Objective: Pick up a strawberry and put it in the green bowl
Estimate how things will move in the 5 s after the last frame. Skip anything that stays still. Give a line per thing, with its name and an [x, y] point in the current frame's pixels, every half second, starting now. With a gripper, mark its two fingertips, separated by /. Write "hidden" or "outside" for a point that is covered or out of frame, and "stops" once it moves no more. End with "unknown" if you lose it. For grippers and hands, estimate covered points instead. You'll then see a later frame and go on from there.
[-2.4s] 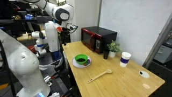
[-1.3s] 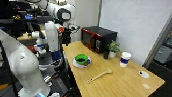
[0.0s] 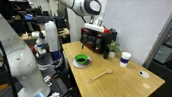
gripper: [94, 52]/[83, 49] [93, 51]/[83, 48] [96, 55]/[87, 55] [92, 59]/[85, 60] [91, 60]/[84, 62] [91, 60]/[84, 62] [90, 62]/[84, 64] [89, 64]/[84, 66] [89, 65]/[84, 68] [88, 64]/[84, 68] [87, 62]/[82, 66]

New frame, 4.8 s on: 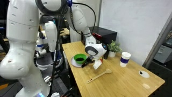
toy strawberry: [85, 63] [85, 63] [85, 63] [85, 63] [85, 63] [85, 63] [85, 63] [84, 61] [84, 60] [82, 58] [78, 56]
gripper: [87, 64]/[82, 68] [87, 61]/[82, 65] [87, 61]/[82, 65] [88, 61]/[83, 65] [88, 62]/[83, 65] [87, 62]/[82, 65] [86, 63]/[84, 65] [86, 62]/[83, 64] [85, 60]/[83, 62] [87, 58]/[84, 60] [81, 56]/[78, 58]

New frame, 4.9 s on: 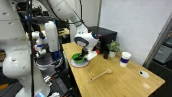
toy strawberry: [80, 57] [75, 52] [72, 48] [73, 46] [74, 46] [74, 46] [74, 46] [76, 46] [78, 48] [79, 51] [79, 53]
gripper: [83, 57]/[80, 59] [76, 53]/[73, 55] [76, 49]/[72, 50] [77, 47]/[73, 47] [76, 48]/[72, 48] [76, 48]/[72, 48] [76, 48]/[72, 48] [78, 47]/[74, 47] [80, 50]/[77, 49] [81, 53]/[78, 52] [81, 56]/[78, 55]

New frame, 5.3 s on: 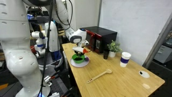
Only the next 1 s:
toy strawberry: [79, 55] [79, 58] [78, 59]

